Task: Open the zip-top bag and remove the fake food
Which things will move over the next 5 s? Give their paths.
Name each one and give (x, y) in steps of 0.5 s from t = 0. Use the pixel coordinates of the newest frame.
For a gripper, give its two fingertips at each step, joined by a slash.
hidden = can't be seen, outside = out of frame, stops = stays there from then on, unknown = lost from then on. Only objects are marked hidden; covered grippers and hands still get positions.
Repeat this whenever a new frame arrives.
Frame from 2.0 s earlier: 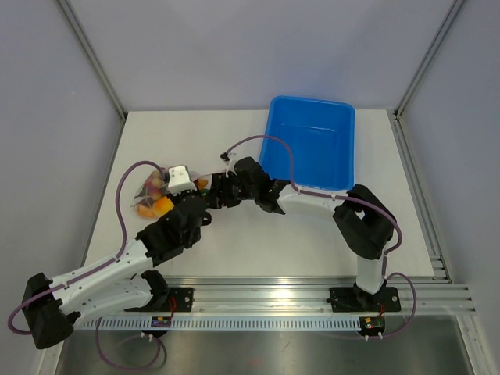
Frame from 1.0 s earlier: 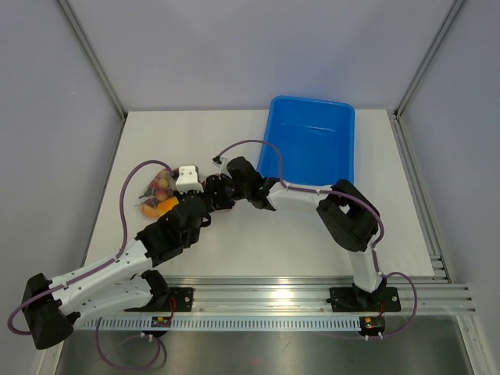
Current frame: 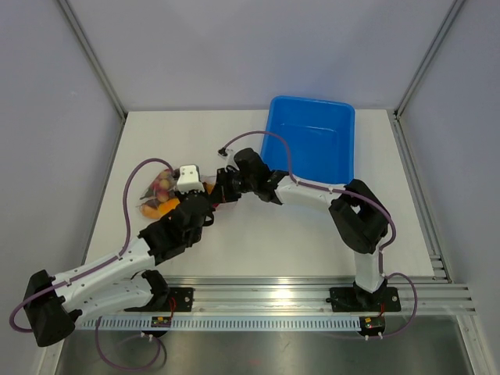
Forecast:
grey toy fish: hidden hidden (209, 188) (222, 187) (237, 175) (282, 153) (301, 132) (307, 125) (311, 136) (310, 150) (304, 155)
robot's left gripper: (204, 187)/(204, 187) (197, 184)/(197, 184) (189, 182)/(189, 182) (190, 183)/(190, 183) stops
robot's right gripper: (208, 202)/(208, 202) (216, 197)/(216, 197) (222, 191)/(222, 191) (227, 185)/(227, 185) (245, 169)/(245, 169) (282, 142)/(282, 142) (299, 122)/(299, 122) (304, 117)/(304, 117) (312, 122)/(312, 122) (306, 114)/(315, 119) (276, 144)/(284, 147)

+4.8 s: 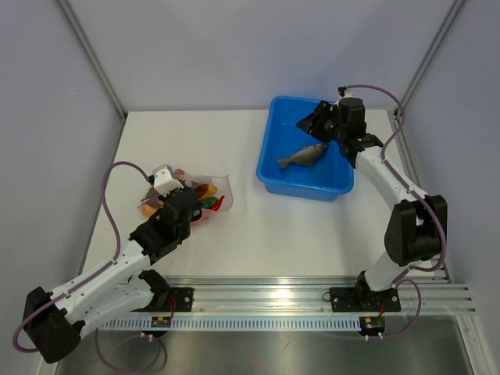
red toy chili pepper: (211, 208) (211, 208) (211, 208) (210, 207) (205, 208) (199, 206) (199, 208) (199, 210) (198, 214) (198, 219) (199, 221)
robot's left gripper: (191, 187)/(191, 187) (190, 188)/(190, 188) (191, 187)/(191, 187) (194, 187)/(194, 187) (196, 188)/(196, 188) (194, 187)/(194, 187) (198, 188)/(198, 188) (204, 190)/(204, 190) (208, 191)/(208, 191) (208, 193)/(208, 193) (205, 195)/(210, 195)
robot's right gripper: (297, 125)/(304, 129) (252, 165)/(260, 164) (231, 185)/(239, 181) (220, 192)/(227, 186) (212, 205)/(220, 198) (211, 211)/(220, 201) (211, 210)/(220, 199) (210, 206)/(220, 194) (208, 205)/(218, 191) (210, 212)/(217, 195) (211, 212)/(216, 198)

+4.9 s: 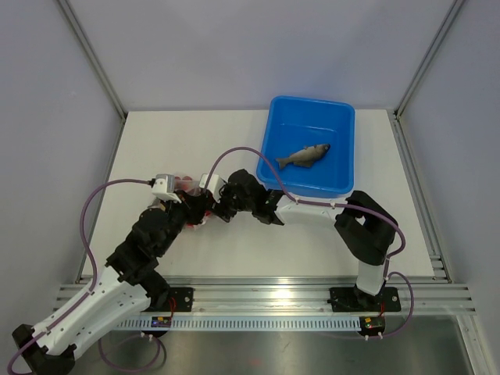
clear zip-top bag of fake food: (186, 202) (189, 203) (191, 207) (193, 208) (193, 207) (195, 204) (197, 201) (198, 199) (198, 197) (199, 194) (199, 193)
red toy chili pepper: (199, 220) (201, 223) (202, 227) (203, 231) (203, 231) (202, 226) (203, 224) (203, 217) (200, 212) hidden hidden
robot's left gripper: (207, 195)/(209, 195) (186, 200)/(208, 197) (169, 198)/(192, 186) (161, 201)/(181, 183) (161, 207)/(179, 186) stops
robot's right gripper: (211, 212)/(216, 198) (212, 215)/(216, 198) (220, 228)/(221, 211) (222, 232)/(222, 215) (220, 229)/(220, 219) (220, 229)/(219, 220) (221, 228)/(221, 224) (221, 223)/(221, 218) (219, 221)/(220, 216) (220, 219)/(221, 214) (222, 215)/(222, 210)

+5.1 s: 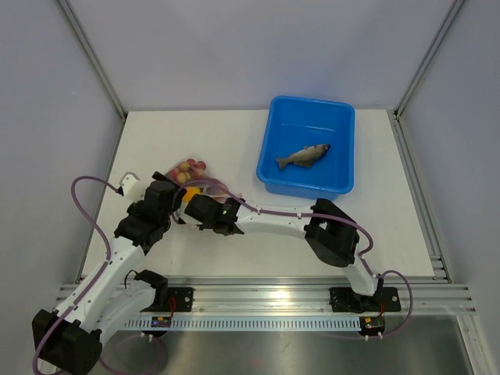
robot's right gripper: (224, 215)/(224, 210) (237, 214)/(237, 209) (258, 222)/(258, 217) (275, 199)/(278, 194) (298, 160)/(302, 157) (303, 151)/(308, 149) (297, 155)/(301, 153) (293, 156)/(300, 154) (291, 148)/(308, 143) (262, 162)/(282, 156) (240, 183)/(262, 180)

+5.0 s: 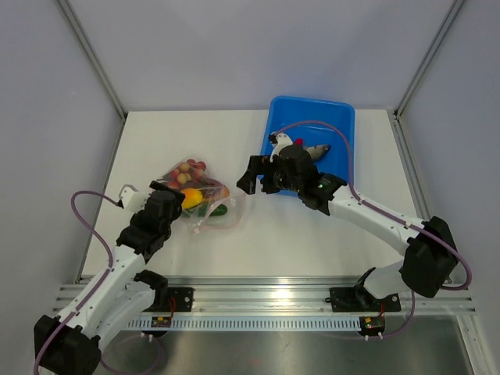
clear zip-top bag of fake food: (202, 195) (202, 195) (201, 195) (200, 195) (197, 191) (198, 183) stops
robot's left gripper: (163, 213)/(176, 190) (161, 213)/(174, 190) (160, 213)/(172, 189) (162, 215)/(173, 191) (157, 216)/(166, 191) (155, 217)/(163, 192) (156, 218)/(164, 193) (157, 215)/(165, 190) (160, 210)/(170, 186) (161, 216)/(168, 192) (156, 213)/(156, 189)
robot's right gripper: (238, 184)/(260, 181) (220, 192)/(239, 190) (215, 201)/(235, 203) (209, 200)/(229, 203) (211, 182)/(220, 183) (217, 160)/(218, 160) (219, 165)/(233, 166) (230, 178)/(246, 178) stops

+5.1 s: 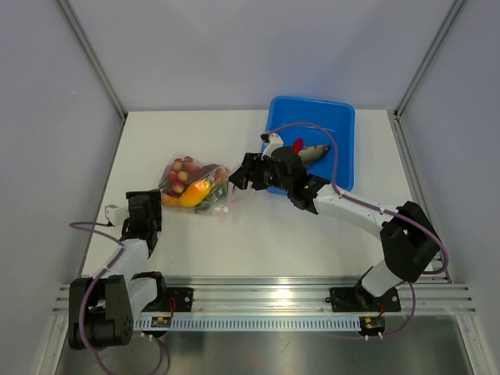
robot's left gripper: (156, 214)/(156, 190) (159, 207)/(158, 186) (159, 199)/(158, 192) (159, 201)/(159, 196) (157, 205)/(157, 201) (155, 209)/(155, 205) (155, 212)/(154, 208) stops
robot's right gripper: (230, 178)/(246, 177) (229, 179)/(245, 178) (229, 180)/(245, 179) (232, 188)/(248, 185) (240, 190)/(251, 188) (235, 188)/(246, 186) (223, 188)/(239, 186) (218, 187)/(237, 187) (216, 186)/(235, 186) (219, 187)/(232, 187) (219, 183)/(232, 183)

